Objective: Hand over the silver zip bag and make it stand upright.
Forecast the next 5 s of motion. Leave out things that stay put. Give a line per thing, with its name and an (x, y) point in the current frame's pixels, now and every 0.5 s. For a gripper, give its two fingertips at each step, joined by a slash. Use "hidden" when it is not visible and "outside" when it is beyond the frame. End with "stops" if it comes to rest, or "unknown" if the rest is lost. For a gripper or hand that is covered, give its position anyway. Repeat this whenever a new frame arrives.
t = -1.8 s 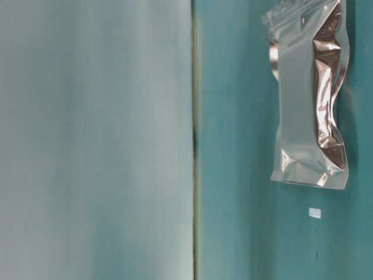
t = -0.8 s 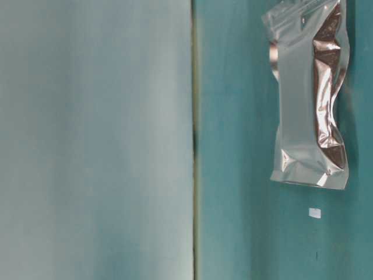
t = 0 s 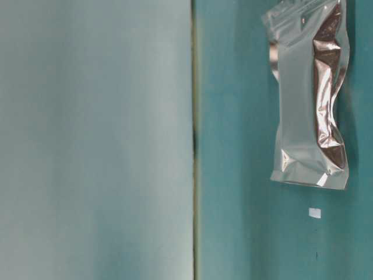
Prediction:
silver zip bag: (309, 91) (309, 91) (309, 91) (309, 91) (307, 90) (303, 89) (291, 86) (261, 80) (199, 72) (188, 81) (193, 94)
left gripper: outside (274, 13)/(272, 15) (283, 52)/(280, 54) (284, 53)/(282, 55) (299, 42)/(297, 44) (317, 31)/(315, 33) (290, 32)/(288, 34) (223, 34)/(221, 37) (150, 43)/(149, 45) (134, 62)/(134, 64) (141, 78)/(140, 79)

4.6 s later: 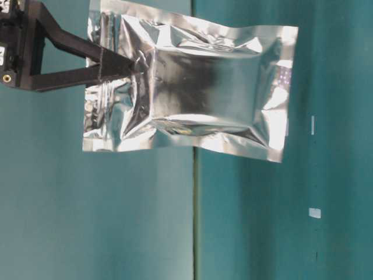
silver zip bag: (189, 85) (195, 97) (207, 107) (213, 114) (213, 116) (216, 116) (219, 116) (220, 116) (222, 117) stops
left gripper: (135, 66)/(134, 68) (143, 81)/(142, 82) (155, 91)/(154, 93) (163, 98)/(162, 99) (164, 100)/(163, 102) (167, 101)/(167, 103) (171, 102)/(170, 104) (172, 102)/(172, 104) (176, 102)/(176, 104) (180, 101)/(180, 103) (182, 100)/(181, 102)
right gripper: outside outside outside outside outside (159, 279)/(147, 277) (182, 264)/(170, 254) (214, 221)/(199, 215) (248, 176)/(232, 176) (264, 139)/(250, 145) (265, 115)/(254, 126)

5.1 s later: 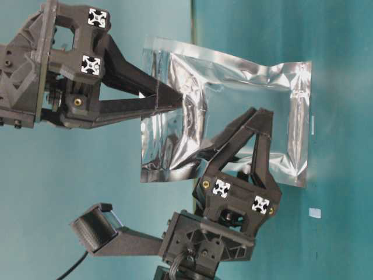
left gripper: (182, 100)/(182, 101) (182, 100)/(182, 102) (183, 103)/(182, 105) (190, 101)/(177, 115) (184, 101)/(171, 113) (133, 65)/(131, 72) (107, 36)/(103, 41) (101, 31)/(95, 39) (98, 31)/(92, 40) (94, 31)/(88, 40) (94, 28)/(87, 37)
right gripper: (266, 110)/(255, 121) (271, 110)/(261, 120) (274, 111)/(264, 121) (272, 114)/(264, 121) (273, 114)/(265, 121) (273, 114)/(265, 121) (274, 115)/(265, 122) (274, 115)/(266, 122) stops

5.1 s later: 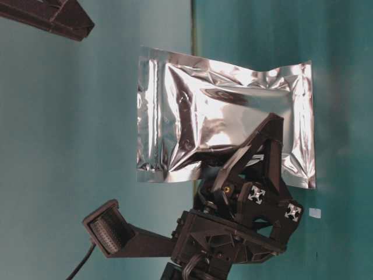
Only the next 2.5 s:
left gripper: (94, 26)/(87, 36) (102, 21)/(96, 31) (106, 18)/(100, 29) (109, 17)/(102, 28) (110, 16)/(104, 27) (112, 15)/(105, 26)

